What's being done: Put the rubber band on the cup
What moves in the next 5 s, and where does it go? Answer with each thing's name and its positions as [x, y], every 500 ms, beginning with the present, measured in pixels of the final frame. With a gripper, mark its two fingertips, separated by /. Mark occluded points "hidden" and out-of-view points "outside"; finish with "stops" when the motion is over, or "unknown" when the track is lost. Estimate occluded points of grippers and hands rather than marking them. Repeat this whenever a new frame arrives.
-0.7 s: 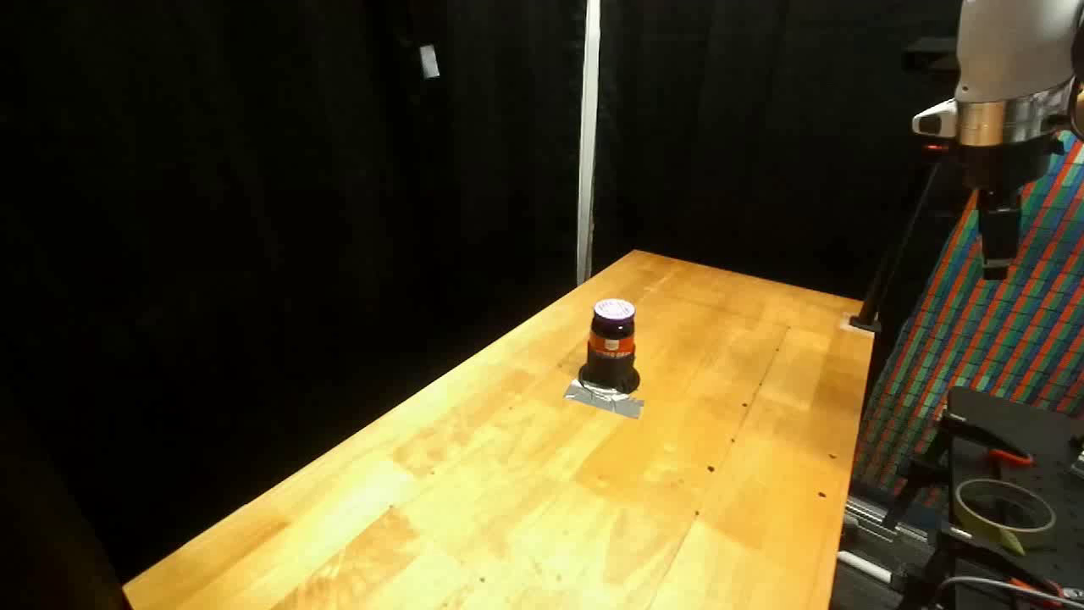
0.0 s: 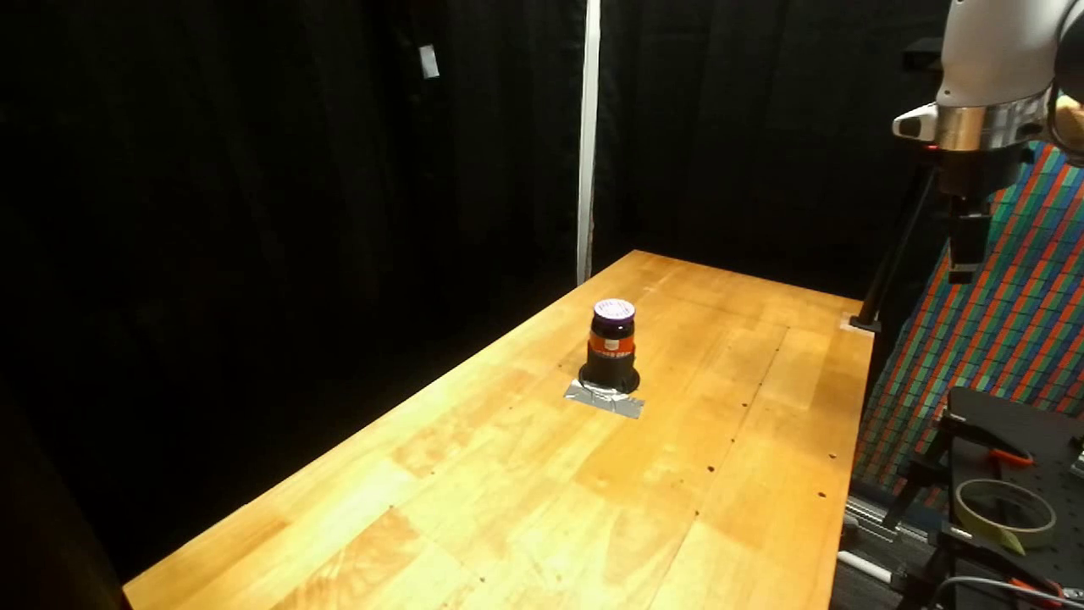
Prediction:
thin rubber band: [964, 268] [828, 274] [693, 281] [644, 292] [596, 303] [598, 316] [611, 324] [620, 329] [629, 330] [632, 321] [624, 308]
gripper: [957, 244]/[961, 279] [814, 268]/[807, 294] [704, 276]/[685, 294] [631, 285]/[606, 298] [610, 305]/[584, 318] [611, 317]/[587, 334] [623, 320]/[606, 344] [652, 320]/[641, 349] [660, 327]/[653, 357] [668, 328]/[664, 338] [647, 284]/[643, 289]

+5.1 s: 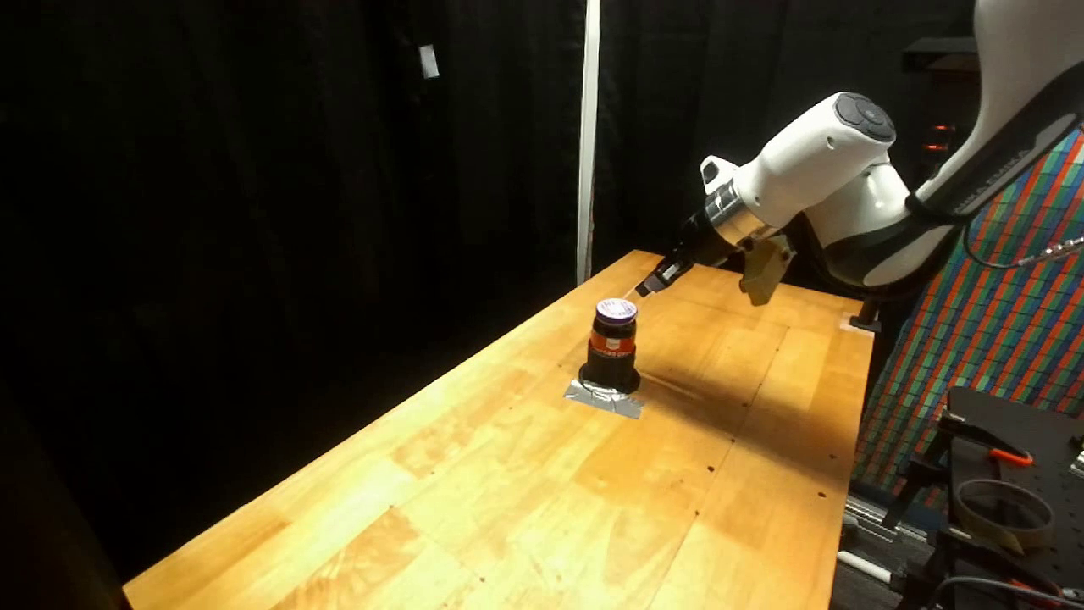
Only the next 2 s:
thin rubber band: [622, 305] [626, 325] [615, 325] stops
gripper: [643, 289]/[639, 294] [660, 336]/[655, 341] [668, 324]/[665, 327] [687, 327]/[677, 336] [687, 252]/[661, 283]

